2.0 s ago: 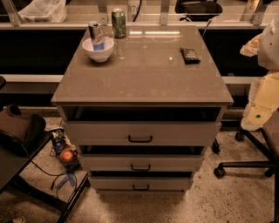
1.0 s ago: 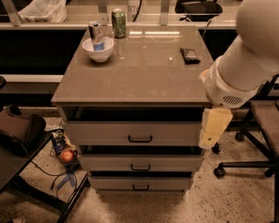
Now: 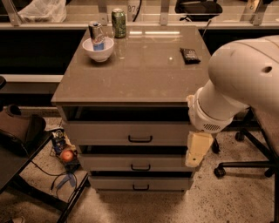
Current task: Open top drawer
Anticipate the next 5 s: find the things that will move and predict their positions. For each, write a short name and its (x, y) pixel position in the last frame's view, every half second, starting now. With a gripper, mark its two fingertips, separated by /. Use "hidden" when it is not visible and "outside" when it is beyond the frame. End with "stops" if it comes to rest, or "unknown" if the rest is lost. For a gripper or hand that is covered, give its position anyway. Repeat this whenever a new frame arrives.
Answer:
robot gripper with yellow fingers: (191, 165)/(188, 99) (185, 167)/(183, 104) (172, 172)/(171, 115) (166, 177)/(166, 123) (160, 184)/(158, 132) (154, 185)/(153, 133) (153, 185)/(151, 133) (153, 185)/(151, 133) (147, 180)/(145, 134) (145, 160)/(144, 144) (144, 153)/(143, 148)

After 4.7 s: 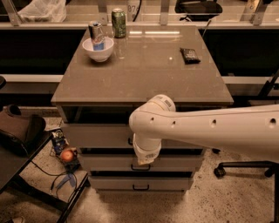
robot gripper with yellow fingers: (144, 153)/(143, 147) (144, 159)/(144, 145) (146, 176)/(144, 137) (144, 160)/(144, 145) (144, 154)/(143, 148) (144, 154)/(143, 148) (144, 154)/(143, 148) (144, 154)/(143, 148) (145, 165)/(144, 142) (148, 180)/(145, 136) (152, 188)/(146, 134)

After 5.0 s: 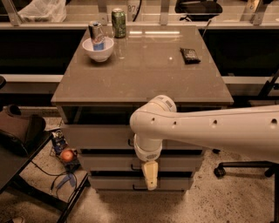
grey drawer with black handle: (141, 132) (141, 131) (141, 132) (141, 134) (141, 137) stops
robot gripper with yellow fingers: (152, 188)/(146, 134) (150, 183)/(145, 135) (149, 176)/(145, 140) (148, 168)/(145, 147) (146, 161)/(145, 154) (147, 162)/(145, 154) (147, 163)/(145, 153) (147, 164)/(145, 152) (147, 170)/(145, 148) (147, 167)/(145, 151) (147, 164)/(145, 153)

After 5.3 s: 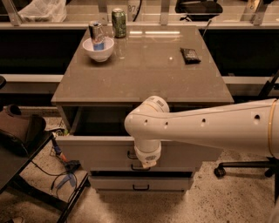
robot gripper with yellow fingers: (147, 162)/(146, 155) (150, 171)/(146, 148) (153, 179)/(146, 141) (147, 154)/(145, 140) (144, 140)/(143, 134) (153, 131)/(152, 125) (163, 123)/(163, 118) (166, 121)/(166, 115) (166, 121)/(166, 115) (169, 125)/(169, 120) (172, 130)/(171, 125)

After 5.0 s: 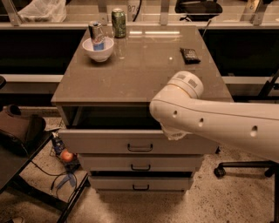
robot gripper with yellow fingers: (172, 130)/(171, 125) (179, 140)/(178, 134) (182, 145)/(181, 139) (178, 139)/(177, 133) (176, 134)/(176, 128) (176, 130)/(176, 124) (177, 128)/(176, 122) (178, 143)/(177, 114) (179, 160)/(179, 105) (180, 161)/(179, 106) (182, 166)/(181, 110)

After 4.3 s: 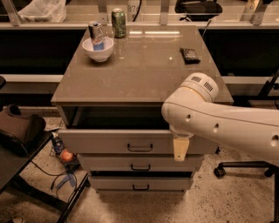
grey drawer with black handle: (141, 133) (141, 133) (141, 133) (141, 133) (141, 134) (141, 135) (141, 137) (141, 139) (141, 140) stops
robot gripper with yellow fingers: (179, 160)/(179, 105) (181, 164)/(180, 109) (183, 168)/(182, 113) (184, 169)/(184, 118) (184, 157)/(184, 127) (184, 146)/(184, 135) (186, 147)/(185, 139) (189, 148)/(189, 142) (192, 151)/(191, 145) (197, 154)/(196, 148) (204, 154)/(203, 147)

